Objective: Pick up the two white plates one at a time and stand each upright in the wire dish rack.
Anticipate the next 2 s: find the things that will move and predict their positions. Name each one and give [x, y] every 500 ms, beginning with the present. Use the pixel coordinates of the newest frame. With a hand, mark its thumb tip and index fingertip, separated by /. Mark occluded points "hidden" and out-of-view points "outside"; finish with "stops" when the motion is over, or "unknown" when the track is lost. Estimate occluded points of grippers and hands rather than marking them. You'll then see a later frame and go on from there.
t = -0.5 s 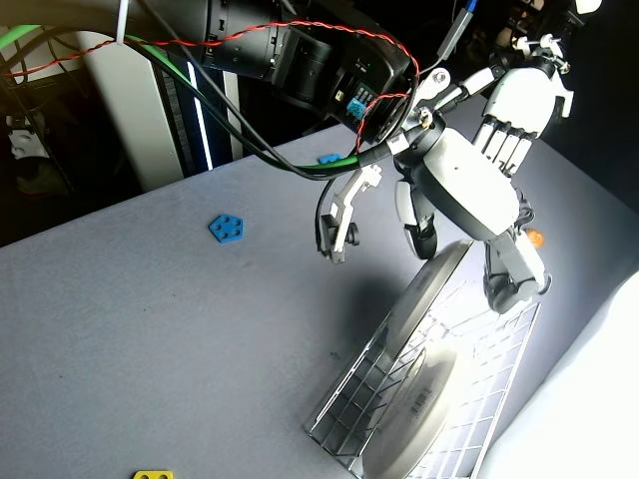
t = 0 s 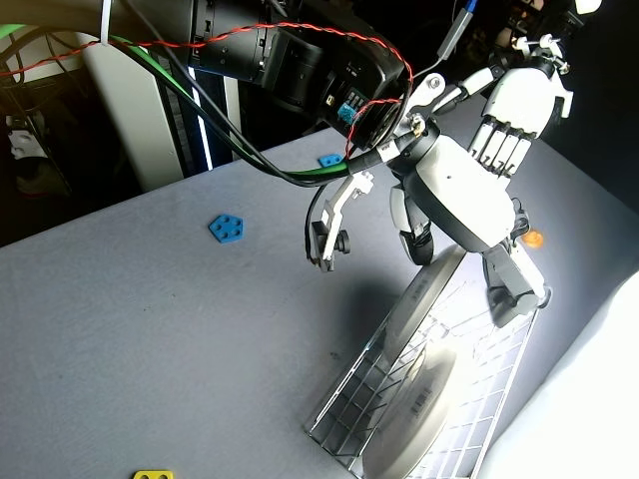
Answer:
left robot hand: [423, 261]/[500, 315] [426, 262]/[530, 322] [414, 225]/[551, 279] [410, 160]/[577, 158] [393, 180]/[485, 222]
right robot hand: [436, 109]/[466, 171] [434, 108]/[464, 169] [434, 105]/[463, 168] [413, 103]/[425, 163] [417, 88]/[431, 150]

